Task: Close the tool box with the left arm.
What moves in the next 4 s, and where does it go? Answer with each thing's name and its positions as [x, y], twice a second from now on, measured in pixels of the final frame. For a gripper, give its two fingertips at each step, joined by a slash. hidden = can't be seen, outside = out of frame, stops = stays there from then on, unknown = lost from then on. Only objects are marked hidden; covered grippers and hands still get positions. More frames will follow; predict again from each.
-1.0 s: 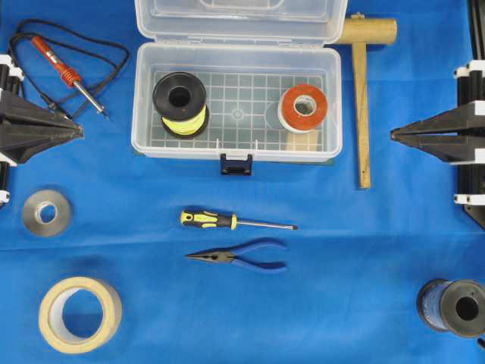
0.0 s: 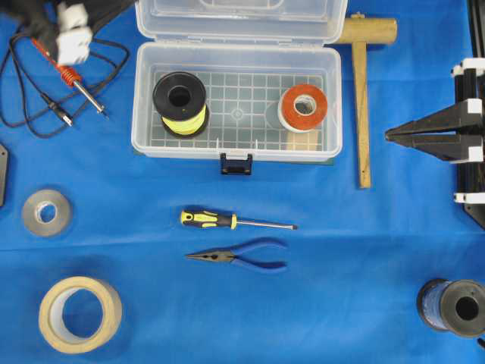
clear plastic toolbox lid: [241, 6] [241, 6] [241, 6] [244, 7] [245, 16] [240, 65] [238, 85] stops
robot's left gripper: outside outside outside outside [205, 13]/[215, 71] [175, 114]/[177, 171] [131, 141]/[124, 204] [73, 129]/[61, 193] [68, 141]/[56, 198]
robot's right gripper: [418, 120]/[417, 109] [410, 124]/[409, 114] [404, 126]/[404, 116] stops

